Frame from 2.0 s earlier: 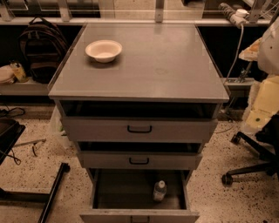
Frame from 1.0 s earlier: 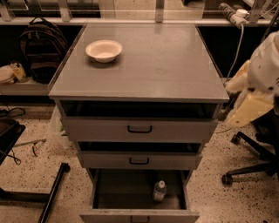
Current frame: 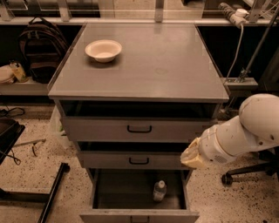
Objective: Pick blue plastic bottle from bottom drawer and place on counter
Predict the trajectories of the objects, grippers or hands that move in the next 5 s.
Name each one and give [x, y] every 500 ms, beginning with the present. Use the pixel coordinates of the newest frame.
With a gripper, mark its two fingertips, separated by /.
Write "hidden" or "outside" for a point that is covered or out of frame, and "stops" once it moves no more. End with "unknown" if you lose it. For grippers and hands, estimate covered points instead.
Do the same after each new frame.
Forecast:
robot gripper: [182, 162]/[181, 159] [180, 166]/[179, 163] [178, 173]/[177, 170] [177, 182]/[176, 179] [177, 188]/[176, 185] [177, 190]/[176, 188] [180, 194]/[179, 191] [180, 195]/[179, 193] [178, 195]/[178, 193] [177, 195]/[177, 192] [177, 198]/[177, 187]

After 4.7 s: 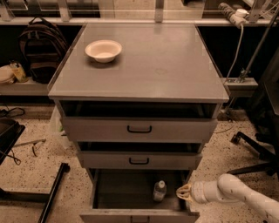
robot gripper: [177, 195]/[177, 192] [177, 200]/[178, 185] [178, 205]/[179, 179] [176, 203]/[177, 179] [173, 201]/[174, 179] [169, 201]/[170, 178] [165, 201]/[167, 178] [162, 201]/[163, 178] [158, 199]/[159, 176] [157, 198]/[158, 178] [155, 196]/[156, 180]

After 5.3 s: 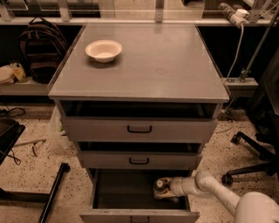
clear plastic bottle with blue label: [160, 190] [162, 189] [165, 186] [166, 182] [167, 180] [170, 174] [175, 162] [179, 152] [180, 149] [185, 130] [194, 88]
robot gripper: [155, 196]/[156, 180] [158, 195]/[159, 179] [161, 192]/[162, 176] [162, 188]/[163, 171] [163, 187]/[163, 169] [167, 180]/[167, 162] [171, 169]/[171, 151] [173, 157]/[174, 139] [174, 153]/[174, 135] [178, 135]/[178, 116] [186, 93]/[185, 76]

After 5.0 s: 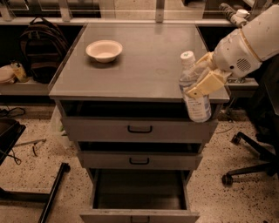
clear plastic bottle with blue label: [194, 88] [192, 84] [183, 70] [173, 58] [167, 54] [164, 54] [163, 56] stops
robot gripper: [186, 93]/[185, 76] [184, 89]/[183, 72] [175, 74]/[175, 58] [165, 60]/[166, 46] [160, 55]/[161, 41] [157, 54]/[158, 40] [156, 56]/[158, 42] [156, 56]/[158, 42] [156, 56]/[158, 42] [155, 61]/[159, 38] [155, 65]/[161, 34]

